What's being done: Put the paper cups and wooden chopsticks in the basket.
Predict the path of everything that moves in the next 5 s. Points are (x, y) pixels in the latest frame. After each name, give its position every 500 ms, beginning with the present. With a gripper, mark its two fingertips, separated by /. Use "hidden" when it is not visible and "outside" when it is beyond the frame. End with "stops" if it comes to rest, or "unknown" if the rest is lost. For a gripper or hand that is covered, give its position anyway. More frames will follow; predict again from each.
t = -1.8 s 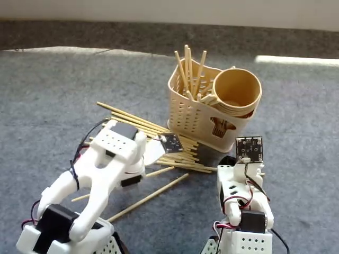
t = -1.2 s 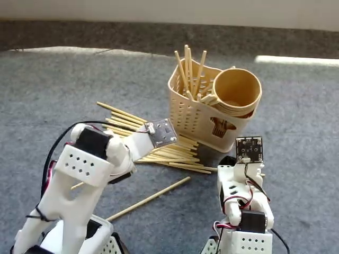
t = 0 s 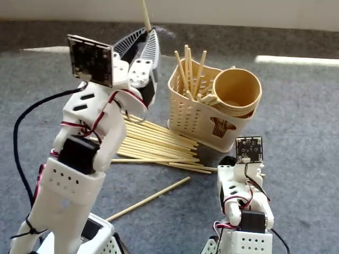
wooden chopstick: (150, 40) (171, 59) (190, 79) (192, 98) (195, 99) (197, 95) stops
left gripper: (146, 29)/(153, 29) (162, 42)/(173, 44) (176, 56)/(190, 61) (171, 84)/(185, 93) (157, 125)/(169, 137) (149, 161)/(159, 175) (147, 179)/(156, 193) (147, 190)/(154, 203) (147, 191)/(154, 204) (143, 186)/(152, 199) (139, 182)/(148, 194)

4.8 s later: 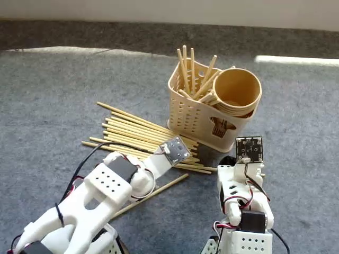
wooden chopstick: (145, 200) (145, 200) hidden hidden (159, 138) (175, 92) (184, 64) (195, 52) (190, 79) (188, 86) (188, 86)
left gripper: (138, 178)/(148, 190) (141, 187)/(150, 199) (146, 190)/(149, 195) (148, 173)/(151, 177) (159, 135)/(163, 139) (175, 86)/(181, 90) (189, 51)/(197, 54) (195, 46)/(202, 49) (183, 45)/(194, 48) (159, 68)/(173, 74) (141, 98)/(154, 108)

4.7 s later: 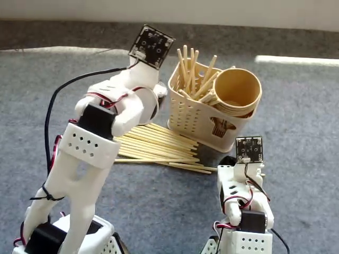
wooden chopstick: (151, 160) (151, 160) (151, 160) (151, 158) (148, 159) (139, 169) (139, 164) (142, 140) (153, 97) (169, 52) (184, 42)
left gripper: (148, 79)/(163, 87) (136, 111)/(149, 121) (135, 136)/(145, 148) (146, 148)/(154, 159) (148, 156)/(152, 164) (143, 165)/(146, 169) (142, 160)/(145, 164) (143, 136)/(147, 140) (153, 92)/(159, 95) (166, 51)/(174, 54) (180, 42)/(188, 45)

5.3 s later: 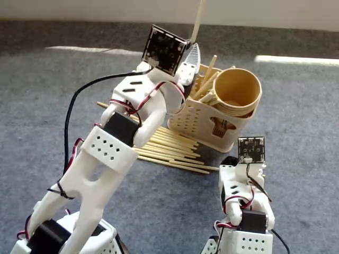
wooden chopstick: (193, 41) (192, 83) (191, 87) stops
wooden chopstick: (128, 153) (128, 153) (128, 153) (128, 153) (128, 153) (129, 155) (132, 159) (135, 163) (135, 170) (132, 181) (130, 178)
wooden chopstick: (162, 162) (162, 162) (162, 162) (162, 162) (162, 162) (161, 163) (158, 163) (156, 163) (152, 168) (145, 179) (144, 177)
wooden chopstick: (157, 153) (157, 153) (157, 153) (157, 153) (157, 153) (156, 155) (153, 158) (150, 161) (146, 167) (140, 178) (141, 179)
left gripper: (189, 41)/(197, 43) (180, 49)/(192, 54) (173, 64)/(185, 69) (156, 97)/(168, 105) (148, 132)/(158, 143) (147, 155)/(154, 167) (147, 157)/(152, 167) (148, 159)/(151, 168) (146, 165)/(147, 173) (139, 175)/(140, 182) (139, 175)/(140, 180)

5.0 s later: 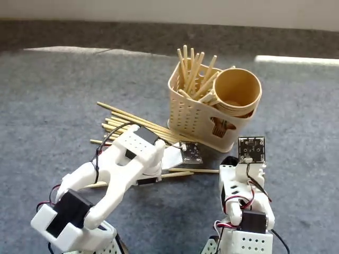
wooden chopstick: (130, 178) (133, 158) (146, 117) (148, 88) (176, 58) (191, 61) (185, 79) (179, 89) stops
wooden chopstick: (144, 177) (150, 154) (159, 110) (165, 49) (185, 25) (204, 34) (198, 71) (193, 91) stops
left gripper: (139, 175)/(140, 180) (143, 153)/(145, 158) (155, 109)/(159, 114) (160, 52)/(169, 56) (183, 20)/(193, 23) (203, 29)/(211, 32) (193, 47)/(204, 52) (181, 65)/(194, 73) (160, 101)/(173, 111) (147, 130)/(157, 141) (144, 151)/(153, 162)

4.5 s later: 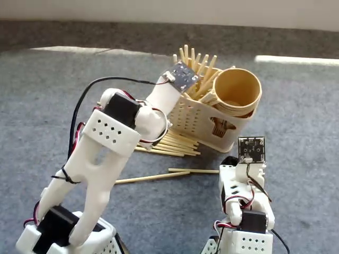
left gripper: (147, 130)/(157, 141) (144, 151)/(153, 162) (140, 172)/(150, 184) (140, 176)/(149, 188) (144, 174)/(152, 185) (148, 173)/(153, 179) stops
right gripper: (237, 157)/(243, 157) (237, 157)/(243, 157) (237, 157)/(243, 157) (237, 157)/(243, 157) (237, 157)/(243, 157) (241, 159)/(247, 159) (261, 170)/(266, 173) (274, 169)/(279, 173) (270, 171)/(275, 178) (260, 172)/(268, 184) (250, 173)/(258, 187)

